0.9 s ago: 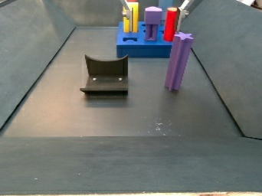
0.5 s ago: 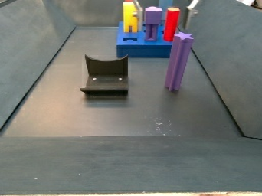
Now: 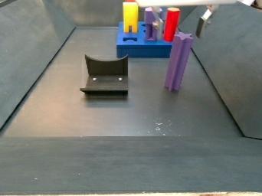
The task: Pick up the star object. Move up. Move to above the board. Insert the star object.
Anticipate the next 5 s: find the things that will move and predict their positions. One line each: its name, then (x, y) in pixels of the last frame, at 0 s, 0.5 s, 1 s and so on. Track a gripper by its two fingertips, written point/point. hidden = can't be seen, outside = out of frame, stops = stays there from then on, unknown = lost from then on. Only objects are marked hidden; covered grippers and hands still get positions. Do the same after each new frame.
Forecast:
purple star peg: (179, 62) (179, 62) (180, 62) (178, 61) (178, 60) (180, 51) (185, 34) (192, 15) (189, 1) hidden hidden
gripper: (162, 38)/(196, 36) (165, 48)/(197, 46) (171, 50)/(191, 49) (171, 49)/(186, 48) (171, 50)/(185, 49) (172, 38)/(188, 38) (179, 18)/(196, 17) outside outside outside outside

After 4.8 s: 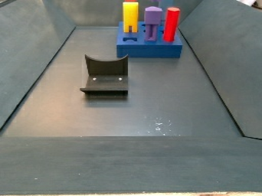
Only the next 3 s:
purple star peg: hidden hidden (156, 0) (160, 3) (164, 9) (168, 12) (172, 14)
gripper: outside outside outside outside outside outside (168, 5)/(178, 5)

